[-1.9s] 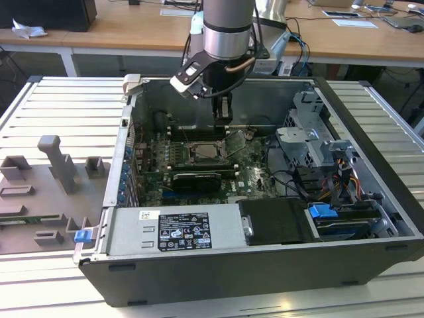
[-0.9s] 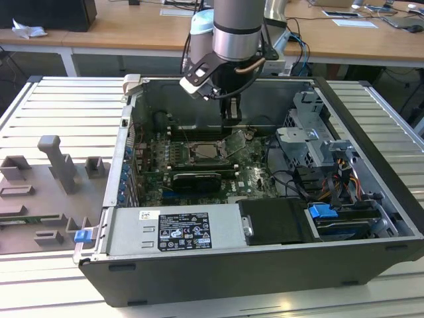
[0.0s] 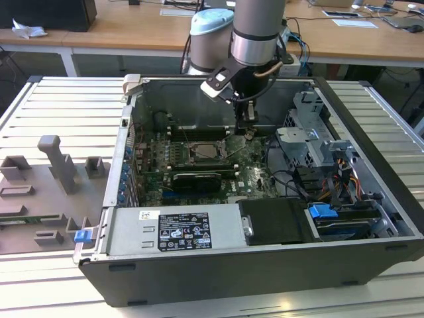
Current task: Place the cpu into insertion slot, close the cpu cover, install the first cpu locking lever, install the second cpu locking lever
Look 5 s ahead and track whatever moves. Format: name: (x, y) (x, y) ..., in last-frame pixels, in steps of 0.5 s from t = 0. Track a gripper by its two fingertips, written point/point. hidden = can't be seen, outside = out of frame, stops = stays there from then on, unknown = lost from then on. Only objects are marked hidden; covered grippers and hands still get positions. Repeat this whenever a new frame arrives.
metal CPU socket cover: (234, 144) (234, 144) (234, 144) (234, 144) (232, 143) (230, 143) (228, 142) (225, 142) (222, 141) (216, 144) (207, 152)
gripper: (241, 135)/(241, 135) (247, 135)/(246, 135) (250, 135)/(250, 135) (252, 136)/(252, 136) (252, 137)/(252, 137) (250, 138)/(250, 138) (245, 138)/(245, 138) (239, 138)/(239, 138) (232, 139)/(232, 138) (225, 139)/(225, 139) (221, 142)/(221, 141)

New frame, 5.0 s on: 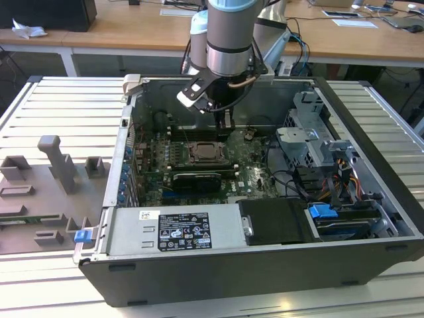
gripper: (221, 142)/(221, 141) (217, 142)/(217, 142) (213, 143)/(213, 142) (209, 143)/(209, 143) (207, 143)/(207, 143) (207, 143)/(207, 143) (207, 142)/(207, 142) (207, 140)/(207, 140) (207, 134)/(207, 134) (208, 128)/(208, 128) (208, 126)/(208, 126)

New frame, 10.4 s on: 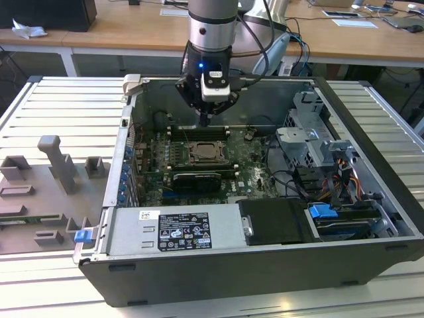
gripper: (205, 126)/(205, 126) (205, 126)/(205, 126) (205, 126)/(204, 126) (204, 127)/(204, 127) (204, 128)/(204, 128) (200, 128)/(199, 128) (194, 130)/(194, 130) (183, 132)/(183, 132) (178, 133)/(177, 133) (176, 132)/(176, 132) (175, 129)/(175, 129)

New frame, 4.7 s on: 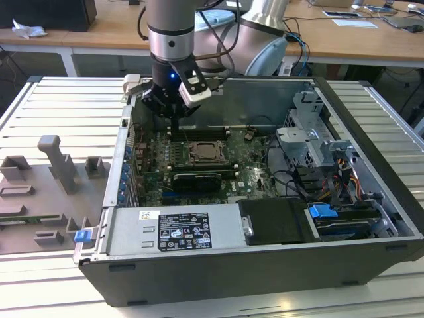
metal CPU locking lever: (185, 135) (185, 135) (188, 135) (191, 134) (196, 135) (201, 136) stops
gripper: (176, 131)/(175, 131) (175, 129)/(175, 129) (180, 128)/(180, 128) (191, 128)/(191, 128) (202, 129)/(202, 129) (203, 127)/(203, 127) (203, 129)/(202, 129) (203, 131)/(203, 131) (204, 132)/(204, 132) stops

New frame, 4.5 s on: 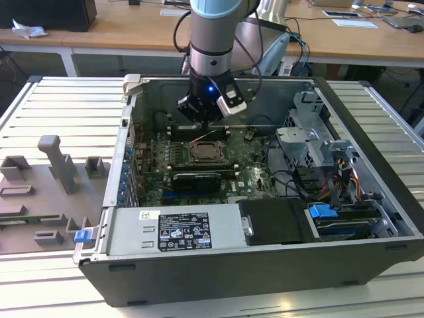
gripper: (205, 133)/(204, 133) (206, 134)/(206, 134) (208, 135)/(208, 135) (210, 136)/(210, 136) (212, 138)/(211, 138) stops

